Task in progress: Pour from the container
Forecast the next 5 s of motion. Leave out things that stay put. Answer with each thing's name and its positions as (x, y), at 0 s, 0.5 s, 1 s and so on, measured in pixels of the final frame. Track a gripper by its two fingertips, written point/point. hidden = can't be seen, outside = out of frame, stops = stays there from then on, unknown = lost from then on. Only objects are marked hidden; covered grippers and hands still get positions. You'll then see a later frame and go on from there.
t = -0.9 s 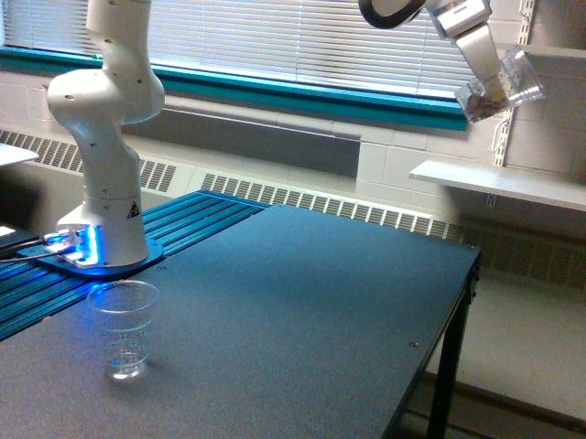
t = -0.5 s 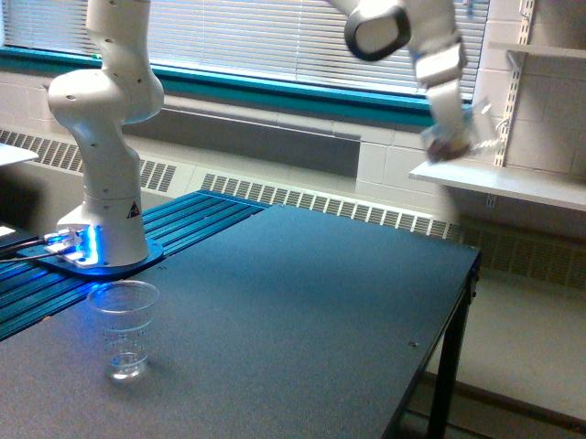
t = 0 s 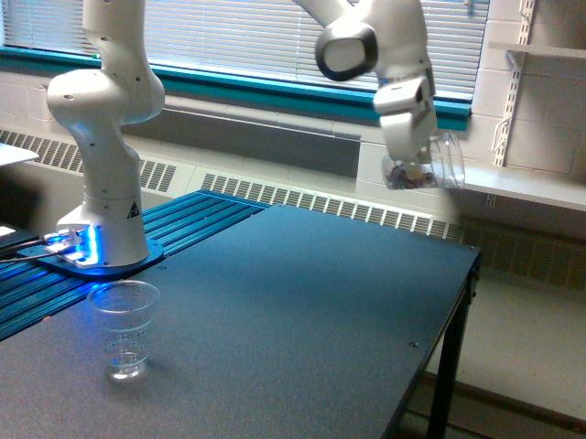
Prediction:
clear plastic cup: (425, 166) (380, 150) (324, 137) (240, 147) (180, 162) (144, 185) (125, 210) (121, 223) (128, 228) (134, 230) (138, 229)
red wrapped candies: (410, 177) (368, 164) (311, 150) (225, 152) (170, 168) (133, 185) (117, 204) (114, 216) (124, 232) (130, 301) (132, 353)
gripper: (416, 172)/(418, 171) (368, 160)/(370, 159) (317, 140)/(320, 139) (229, 155)/(233, 155) (168, 165)/(173, 165) (133, 185)/(138, 185) (114, 209)/(120, 209) (113, 216)/(119, 216) (123, 221)/(128, 221) (127, 220)/(132, 219) (131, 219)/(136, 219)

